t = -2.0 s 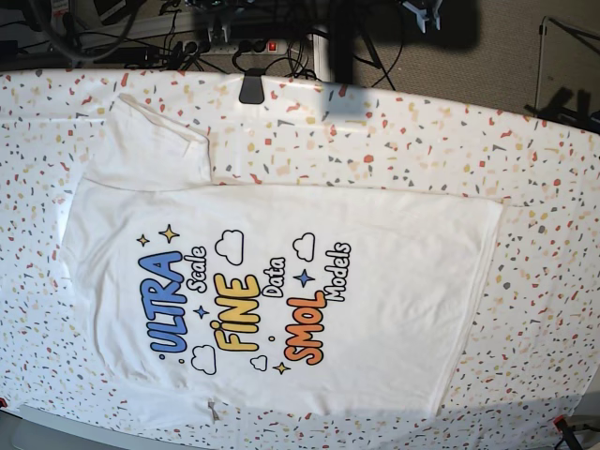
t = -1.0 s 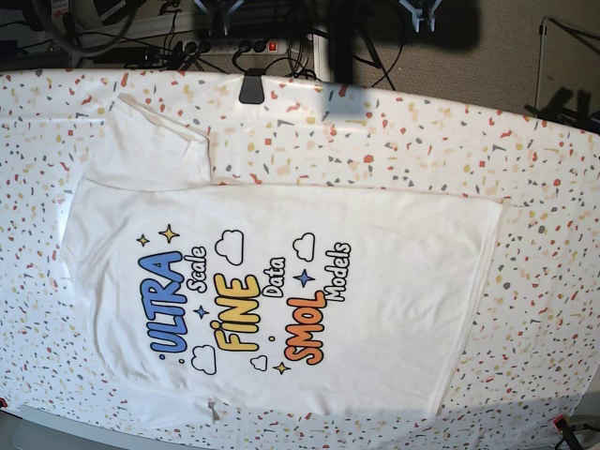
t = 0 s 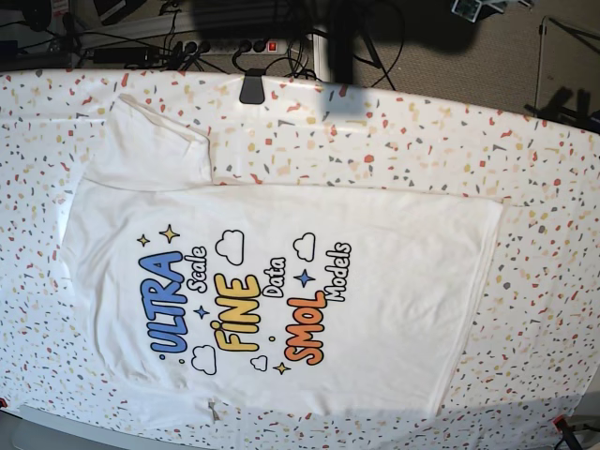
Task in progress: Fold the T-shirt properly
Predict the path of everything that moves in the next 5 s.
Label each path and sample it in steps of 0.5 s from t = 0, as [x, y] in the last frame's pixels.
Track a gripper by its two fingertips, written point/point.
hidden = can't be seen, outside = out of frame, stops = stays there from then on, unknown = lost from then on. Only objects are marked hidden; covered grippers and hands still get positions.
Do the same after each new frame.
robot's left gripper: [473, 23]/[453, 13] [509, 109]/[494, 91] [510, 169]/[500, 149] [512, 213]/[503, 193] [493, 208]/[487, 188] [483, 217]/[475, 198] [481, 216]/[475, 200] [476, 203]/[475, 202] stops
robot's right gripper: outside [201, 18]/[185, 36] [184, 71]/[170, 89] [181, 99]/[165, 118] [178, 101]/[163, 119] [177, 101]/[162, 119] [177, 101]/[162, 119] [177, 101]/[162, 119] [149, 83]/[132, 111] [110, 97]/[97, 123] [104, 104]/[90, 129]

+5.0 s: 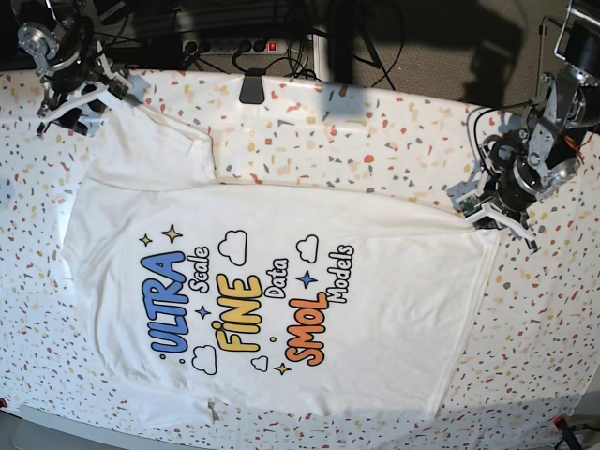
white printed T-shirt: [266, 287] [266, 287] [267, 288] [267, 278] [266, 269] [267, 263] [268, 257] [269, 253] [274, 257] [280, 262] [280, 263]
robot's left gripper: [476, 203]/[475, 202] [476, 203]/[476, 202] [477, 203]/[476, 202] [475, 201]/[474, 200] [481, 182]/[480, 181] [507, 138]/[506, 137] [507, 148]/[506, 147] [507, 192]/[505, 192] [514, 225]/[513, 224] [513, 225]/[512, 225] [504, 233]/[503, 232]
robot's right gripper: [104, 104]/[90, 129] [130, 109]/[118, 134] [155, 109]/[150, 124] [137, 134]/[136, 135] [114, 99]/[113, 100] [111, 50]/[110, 51] [75, 77]/[74, 78] [85, 161]/[83, 161] [109, 211]/[107, 212] [142, 241]/[140, 241] [142, 241]/[141, 241]

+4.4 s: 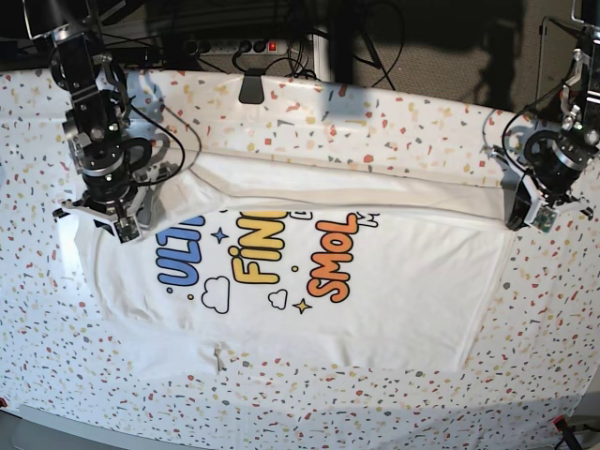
white printed T-shirt: [279, 262] [280, 263] [281, 265] [282, 266] [283, 264] [285, 264] [287, 266] [291, 265] [292, 265] [301, 254] [297, 232]
robot's left gripper: [514, 224]/[513, 224] [507, 228]/[506, 228] [511, 236]/[510, 236] [536, 253]/[520, 240] [512, 221]/[501, 204] [495, 210]/[490, 194] [502, 205]/[502, 204] [502, 204]/[501, 203] [502, 204]/[501, 203] [512, 200]/[511, 199] [512, 144]/[512, 143]
robot's right gripper: [137, 242]/[136, 242] [142, 241]/[141, 241] [142, 240]/[141, 240] [132, 241]/[107, 252] [148, 164]/[125, 180] [135, 161]/[113, 176] [150, 156]/[128, 172] [170, 141]/[151, 161] [155, 139]/[138, 160] [112, 147]/[110, 149] [109, 95]/[107, 96]

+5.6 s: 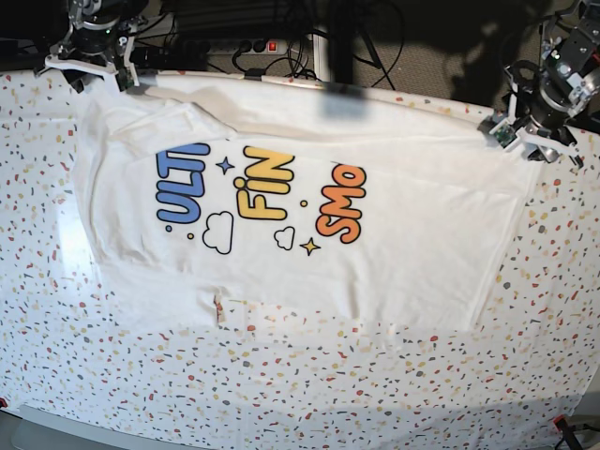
white printed T-shirt: [288, 202] [288, 206] [293, 211] [301, 217] [300, 215] [291, 202] stops
robot's left gripper: [520, 137]/[508, 116] [556, 173]/[541, 148] [531, 263]/[507, 247] [515, 304]/[492, 300] [512, 315]/[489, 314] [512, 313]/[489, 312] [504, 315]/[481, 315] [500, 321]/[477, 320] [485, 302]/[462, 300] [491, 326]/[468, 325] [496, 301]/[473, 301]
robot's right gripper: [104, 81]/[86, 92] [98, 110]/[76, 122] [114, 174]/[90, 182] [114, 227]/[92, 232] [138, 198]/[117, 207] [156, 80]/[135, 97] [130, 156]/[104, 170] [102, 179]/[78, 188] [102, 180]/[78, 189] [102, 178]/[78, 187] [103, 175]/[80, 184]

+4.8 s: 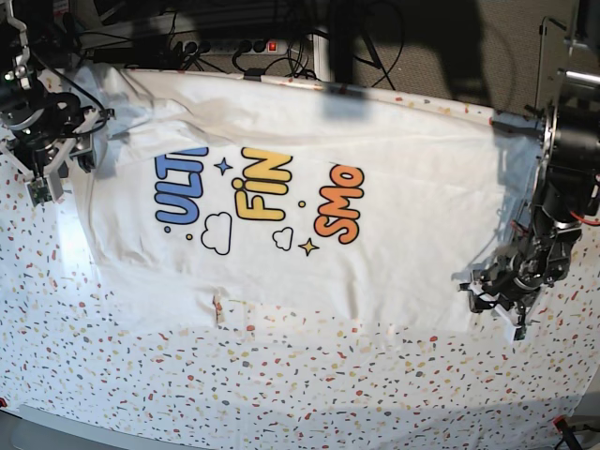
white printed T-shirt: [290, 200] [289, 201] [289, 201] [289, 201] [289, 201] [289, 201] [289, 201] [285, 202] [281, 203] [281, 203] [283, 210]
robot's left gripper: [495, 306]/[472, 306] [469, 300]/[446, 297] [464, 304]/[462, 304] [463, 304]/[462, 304] [461, 304]/[459, 304] [461, 304]/[460, 304] [462, 303]/[460, 303] [461, 302]/[460, 302] [461, 302]/[460, 302] [461, 302]/[460, 301] [469, 308]/[468, 308]
robot's right gripper: [101, 176]/[78, 185] [103, 175]/[79, 185] [102, 189]/[78, 199] [46, 280]/[25, 282] [65, 279]/[48, 277] [115, 282]/[97, 282] [134, 284]/[116, 286] [118, 278]/[100, 280] [111, 286]/[93, 286] [124, 275]/[113, 275] [114, 296]/[113, 296]

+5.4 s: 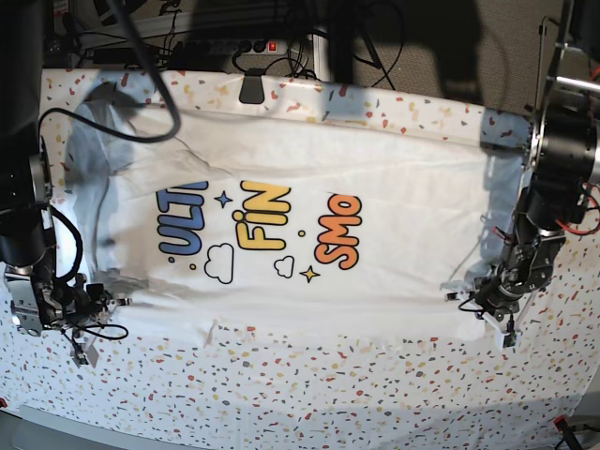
white printed T-shirt: [288, 231] [294, 222] [299, 212] [311, 204] [306, 193] [306, 181] [309, 171] [326, 172] [343, 172] [355, 172] [363, 172]
robot's left gripper: [482, 313]/[480, 313] [484, 290]/[483, 290] [508, 289]/[507, 289] [517, 275]/[516, 275] [510, 272]/[509, 272] [515, 252]/[514, 252] [522, 223]/[520, 222] [581, 229]/[557, 223] [575, 225]/[553, 222] [590, 199]/[572, 202] [577, 181]/[561, 184]
robot's right gripper: [120, 315]/[119, 315] [119, 291]/[117, 291] [111, 293]/[110, 292] [139, 284]/[138, 284] [99, 257]/[98, 258] [91, 211]/[90, 211] [105, 187]/[104, 188] [115, 184]/[94, 190] stops

